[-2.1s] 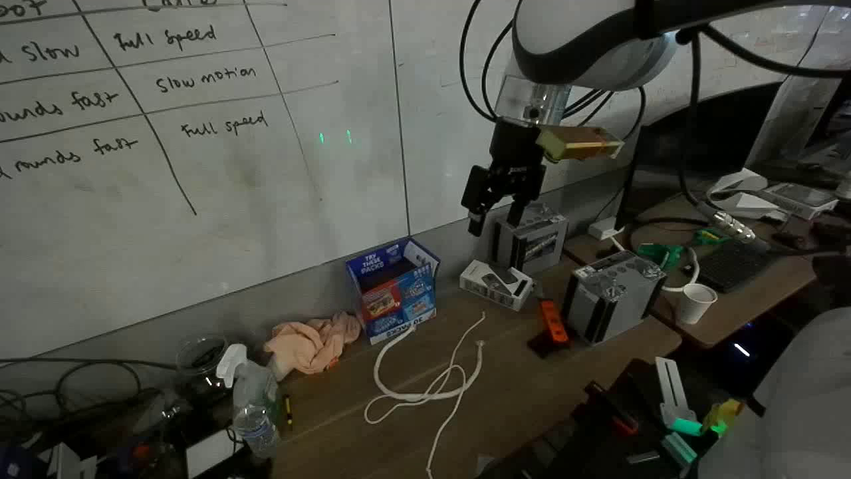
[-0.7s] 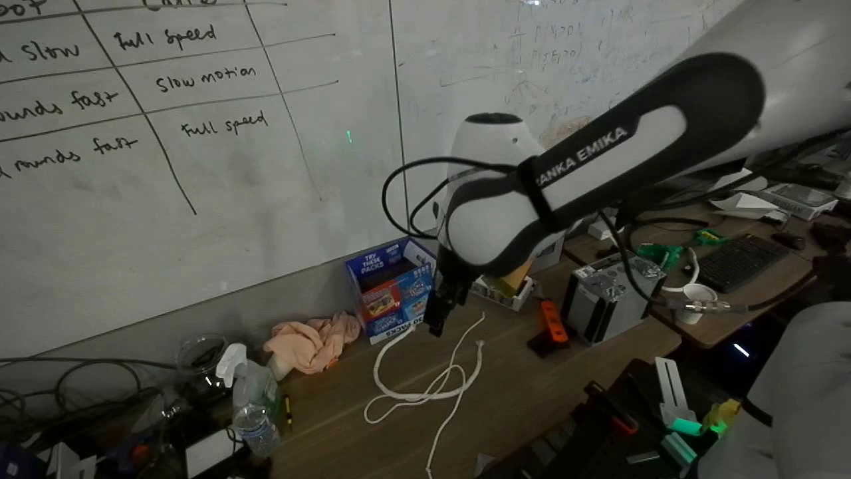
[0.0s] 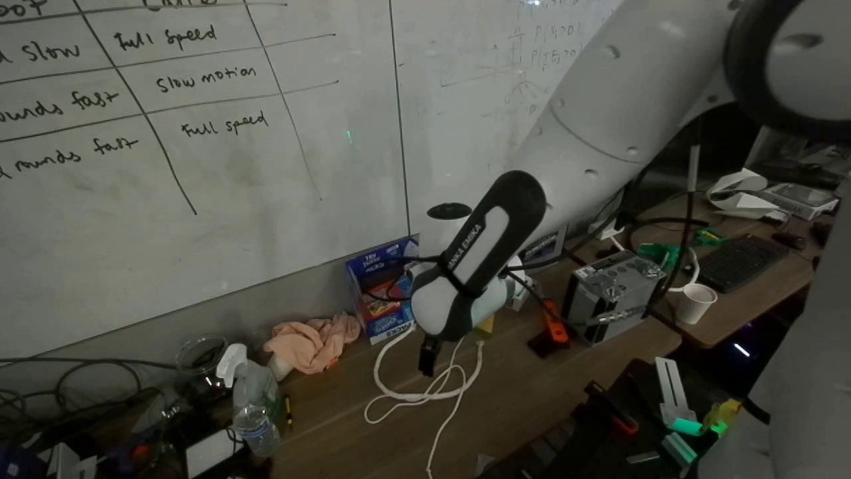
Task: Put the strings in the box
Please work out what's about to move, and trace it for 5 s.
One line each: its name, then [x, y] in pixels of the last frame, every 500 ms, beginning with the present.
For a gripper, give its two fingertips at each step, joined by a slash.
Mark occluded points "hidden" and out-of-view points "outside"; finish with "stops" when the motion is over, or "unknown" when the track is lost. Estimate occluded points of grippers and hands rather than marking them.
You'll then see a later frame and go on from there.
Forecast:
thick white rope: [425, 373] [425, 373] [425, 373] [425, 373] [425, 373] [425, 373] [425, 373] [425, 373] [425, 373] [426, 370] [412, 347]
gripper: [438, 340]/[429, 372] [433, 357]/[429, 388] [432, 367]/[426, 398] [432, 380]/[428, 411] [421, 384]/[419, 416] [422, 379]/[422, 411] [426, 381]/[427, 413] [425, 382]/[426, 413] [424, 389]/[424, 409] [429, 391]/[428, 395] [417, 360]/[417, 364]

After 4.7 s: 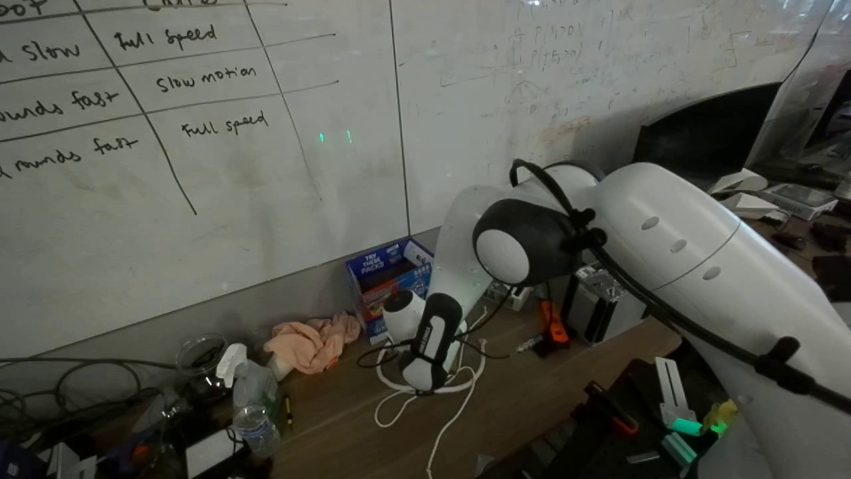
thick white rope: [427, 369] [404, 336] [369, 286] [360, 239] [362, 208] [368, 195] [381, 201] [394, 208] [397, 222] [391, 241] [385, 260]
thin white string: [432, 395] [422, 375] [382, 310] [355, 244] [354, 218] [357, 218] [369, 228] [381, 238] [386, 252] [386, 271] [385, 289]
gripper: [431, 388]/[431, 392] [405, 339]/[403, 343] [368, 265]/[365, 268] [351, 187]/[346, 188] [350, 154]/[345, 154] [358, 151]/[353, 150] [375, 150]/[371, 149] [387, 170]/[384, 167] [385, 194]/[383, 191] [379, 209]/[378, 206] [378, 217]/[376, 214]

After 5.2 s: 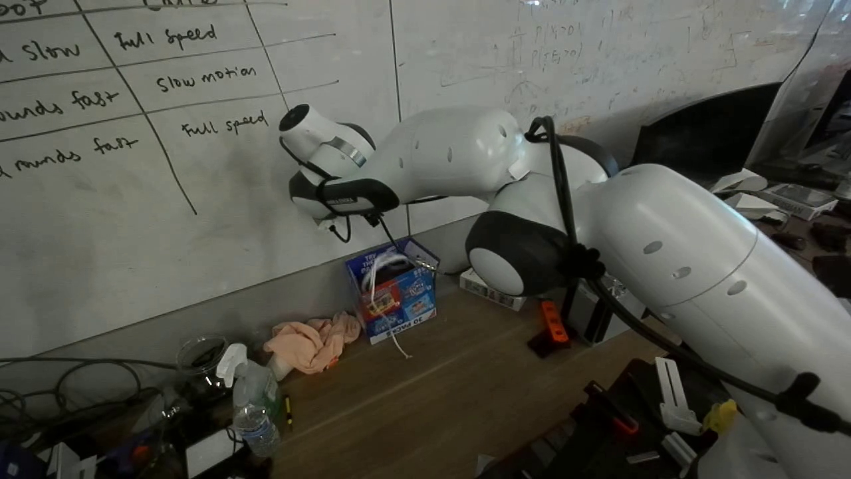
thin white string: [384, 297] [385, 304] [386, 312] [387, 319] stops
gripper: [378, 222]/[371, 214] [393, 210]/[371, 199] [402, 177]/[371, 174] [385, 217]/[348, 221] [404, 293]/[370, 307] [427, 336]/[403, 358] [418, 347]/[397, 370] [411, 347]/[390, 368] [417, 348]/[398, 368] [422, 352]/[403, 372] [423, 353]/[404, 373]

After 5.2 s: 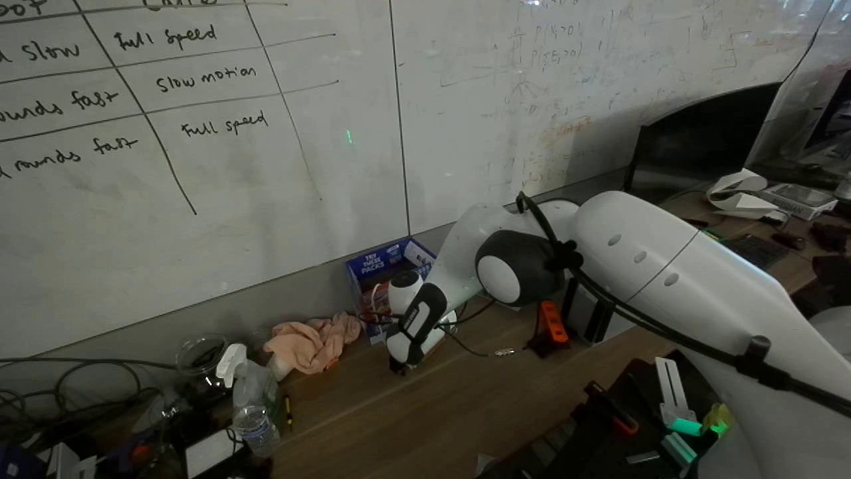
thin white string: [387, 319] [387, 319] [387, 319] [386, 318] [383, 311] [373, 289] [368, 269] [376, 254] hidden hidden hidden
gripper: [423, 353]/[404, 372] [423, 352]/[404, 371] [419, 356]/[407, 368] [414, 361]/[413, 363] [410, 344]/[409, 344] [376, 286]/[375, 287] [351, 220]/[350, 221] [368, 204]/[367, 205] [389, 234]/[387, 235] [391, 243]/[390, 244] [397, 243]/[384, 250]

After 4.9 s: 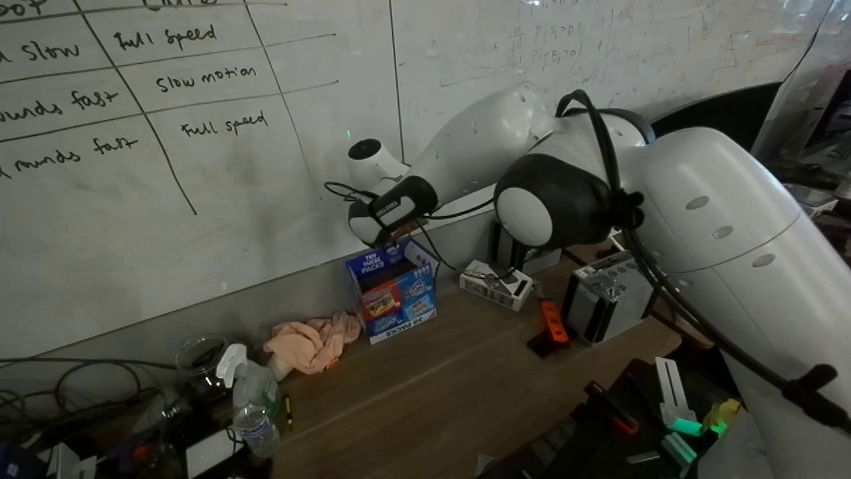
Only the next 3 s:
gripper: [395, 244]/[385, 249] [406, 230]/[382, 245] [431, 200]/[402, 218] [476, 191]/[444, 208] [523, 211]/[489, 230] [565, 229]/[530, 251] [566, 230]/[530, 253]

